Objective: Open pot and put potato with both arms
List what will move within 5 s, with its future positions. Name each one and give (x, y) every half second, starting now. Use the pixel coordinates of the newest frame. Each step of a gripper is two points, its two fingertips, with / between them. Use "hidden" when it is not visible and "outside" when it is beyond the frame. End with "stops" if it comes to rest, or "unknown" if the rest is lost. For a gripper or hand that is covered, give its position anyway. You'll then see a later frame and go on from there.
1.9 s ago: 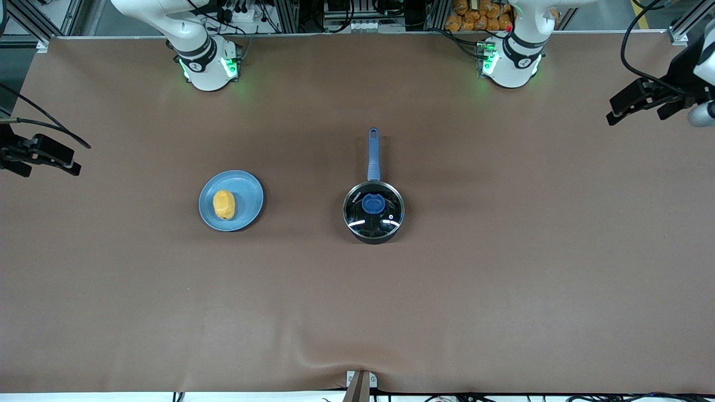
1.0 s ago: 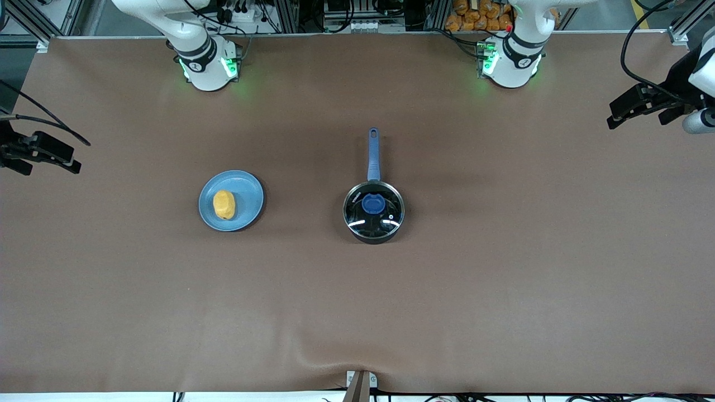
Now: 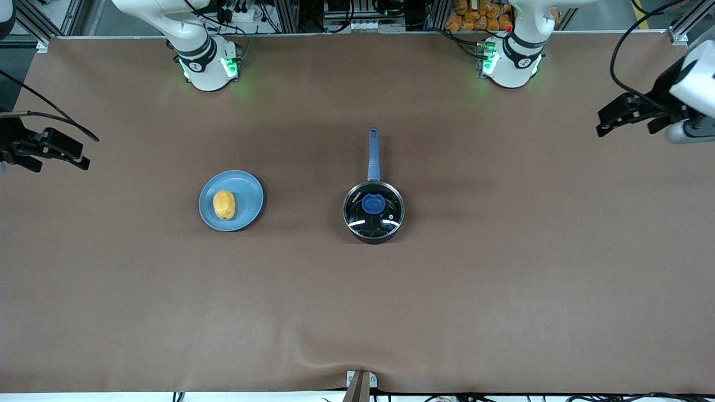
glass lid with blue knob: (373, 209) (373, 209) (373, 209) (373, 209) (373, 209) (373, 209) (373, 209) (373, 209) (373, 209) (373, 209) (392, 212)
robot's left gripper: (600, 133)/(647, 130) (543, 145)/(590, 146) (474, 166)/(517, 168) (415, 192)/(453, 186) (374, 210)/(408, 200) (358, 209)/(391, 202) (358, 209)/(391, 205) (353, 206)/(385, 203) (354, 207)/(386, 204) (357, 207)/(384, 206) (360, 208)/(382, 208)
robot's right gripper: (42, 168)/(87, 166) (44, 168)/(89, 165) (52, 169)/(95, 166) (91, 183)/(129, 180) (141, 195)/(175, 191) (157, 193)/(190, 190) (168, 195)/(200, 193) (192, 201)/(222, 198) (201, 203)/(230, 200) (206, 206)/(234, 203) (214, 206)/(233, 204)

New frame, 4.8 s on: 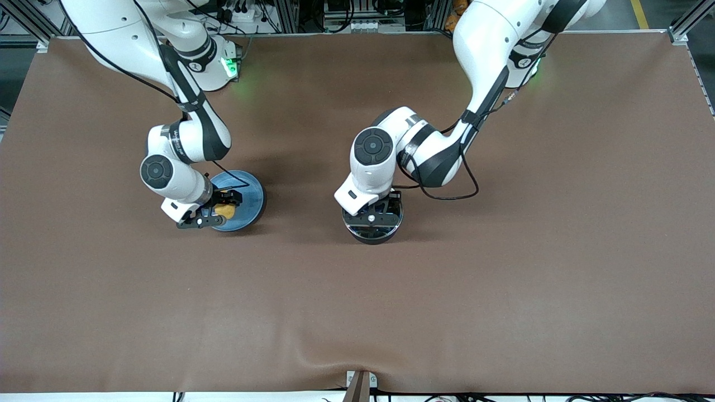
yellow potato: (225, 207) (217, 205) (209, 204) (210, 202) (288, 203) (358, 204) (371, 212) (374, 213) stops
glass lid with blue knob: (373, 209) (422, 216) (471, 223) (515, 230) (519, 236) stops
robot's left gripper: (360, 207)/(382, 208) (364, 209)/(388, 209) (438, 220)/(466, 221) (512, 230)/(536, 229) (523, 239)/(546, 237) (516, 241)/(537, 238) (515, 238)/(536, 236) (524, 245)/(555, 242) (558, 227)/(595, 221) (557, 190)/(599, 185) (585, 168)/(632, 160)
robot's right gripper: (209, 206)/(235, 203) (217, 206)/(234, 204) (203, 199)/(222, 196) (191, 201)/(215, 194) (285, 202)/(308, 199) (335, 212)/(356, 212) (358, 212)/(378, 212) (360, 213)/(379, 212) (365, 214)/(383, 214) stops

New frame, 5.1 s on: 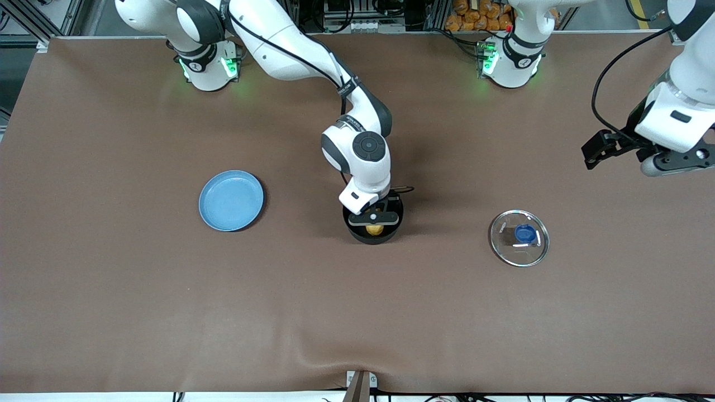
robot's left gripper: (589, 166)/(637, 158) (584, 153)/(630, 147) (593, 148)/(640, 142) (594, 149)/(640, 142) (589, 148)/(634, 142) (582, 150)/(626, 145) (579, 155)/(623, 150) (590, 154)/(634, 148) (600, 141)/(647, 135) stops
robot's right gripper: (362, 216)/(386, 215) (360, 216)/(386, 216) (338, 206)/(369, 207) (221, 175)/(262, 177) (117, 156)/(162, 153) (41, 162)/(90, 159) (25, 157)/(74, 155) (28, 152)/(78, 148) (30, 147)/(79, 143) (28, 146)/(78, 142) (38, 146)/(88, 140)

